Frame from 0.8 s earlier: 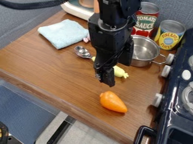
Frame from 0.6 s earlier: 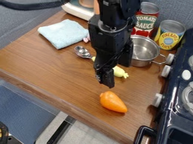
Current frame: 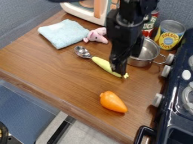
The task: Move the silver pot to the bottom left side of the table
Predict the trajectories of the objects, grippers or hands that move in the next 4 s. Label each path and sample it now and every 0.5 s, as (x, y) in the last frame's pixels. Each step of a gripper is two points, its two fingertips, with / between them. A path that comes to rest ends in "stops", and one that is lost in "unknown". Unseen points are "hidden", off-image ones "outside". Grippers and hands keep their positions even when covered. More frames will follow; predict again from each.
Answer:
silver pot: (140, 51) (140, 51) (140, 51) (137, 49) (131, 39) (108, 23) (45, 28) (18, 39) (16, 46)
black robot gripper: (122, 74)/(136, 57) (123, 60)/(134, 45) (124, 64)/(134, 51) (125, 64)/(131, 55) (120, 57)/(124, 50) (98, 43)/(102, 36) (40, 47)/(43, 40) (17, 58)/(19, 51) (16, 66)/(18, 56)

